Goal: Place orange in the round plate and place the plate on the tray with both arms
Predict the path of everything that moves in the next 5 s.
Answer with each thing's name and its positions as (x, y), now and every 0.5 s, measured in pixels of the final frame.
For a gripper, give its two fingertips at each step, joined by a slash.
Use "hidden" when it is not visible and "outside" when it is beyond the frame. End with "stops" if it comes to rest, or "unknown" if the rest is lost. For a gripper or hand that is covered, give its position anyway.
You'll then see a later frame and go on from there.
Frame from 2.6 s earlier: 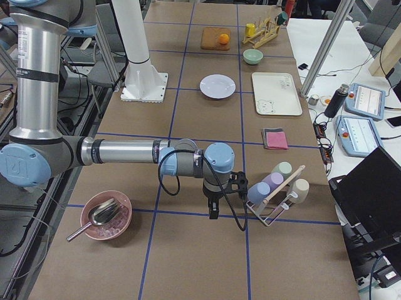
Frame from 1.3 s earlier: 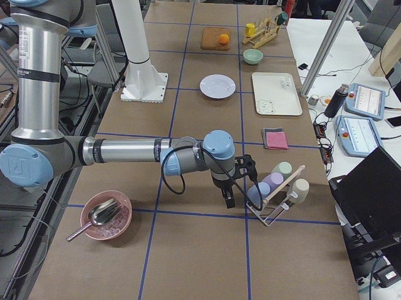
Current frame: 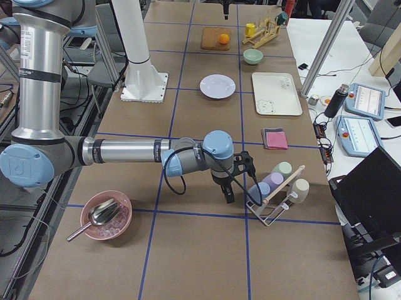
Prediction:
orange: (224, 39) (224, 39) (224, 39) (224, 39) (224, 39) (224, 39) (224, 39) (224, 38) (227, 48) (232, 59) (225, 73)
left gripper: (231, 203)/(230, 200) (231, 203)/(230, 200) (231, 203)/(230, 200) (231, 203)/(230, 200) (231, 202)/(230, 199) (232, 202)/(231, 198) (232, 201)/(231, 198) (232, 201)/(232, 198) (232, 195)/(232, 192) (232, 190)/(232, 187) (232, 182)/(231, 179)
right gripper: (226, 19)/(226, 17) (226, 27)/(226, 24) (226, 34)/(226, 31) (226, 42)/(226, 37) (225, 43)/(225, 39) (224, 44)/(224, 39) (224, 44)/(224, 39) (224, 43)/(224, 39) (228, 53)/(228, 48) (233, 64)/(232, 59) (227, 79)/(226, 73)

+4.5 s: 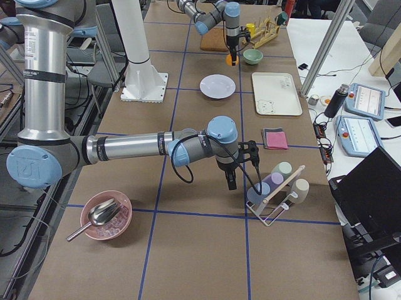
orange: (232, 60) (224, 75) (221, 82) (219, 84) stops
left gripper: (232, 189)/(232, 186) (232, 181)/(231, 178) (231, 173)/(230, 170) (229, 165)/(229, 162) (226, 153)/(226, 150) (217, 132)/(218, 129) (208, 111)/(209, 108) (202, 105)/(204, 102) (200, 103)/(202, 100) (203, 100)/(204, 95) (206, 97)/(207, 90)
right gripper: (234, 65)/(232, 60) (226, 80)/(225, 75) (223, 81)/(222, 76) (223, 73)/(222, 68) (223, 67)/(222, 62) outside outside outside outside outside outside

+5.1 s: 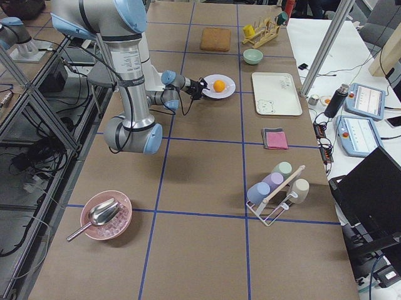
orange: (219, 86) (226, 80) (234, 75) (242, 70) (257, 77) (273, 85) (277, 89) (275, 89) (273, 89) hidden (273, 89)
white round plate: (217, 86) (224, 81) (230, 76) (236, 71) (251, 78) (267, 86) (272, 89) (270, 89) (268, 89) hidden (268, 89)
left gripper: (206, 96)/(208, 89) (212, 90)/(214, 85) (219, 84)/(220, 80) (225, 78)/(226, 75) (240, 82)/(241, 79) (256, 87)/(257, 85) (259, 91)/(260, 88) (254, 93)/(256, 90) (250, 95)/(253, 94) (269, 126)/(271, 123) (265, 173)/(267, 168)

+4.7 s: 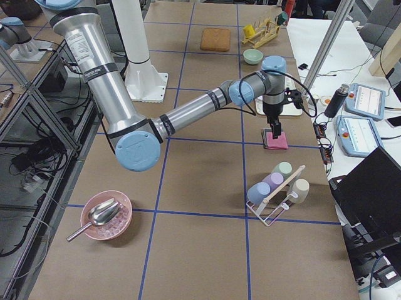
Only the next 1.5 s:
left gripper: (276, 139)/(278, 135) (258, 187)/(261, 182) (238, 205)/(239, 201) (217, 224)/(217, 220)

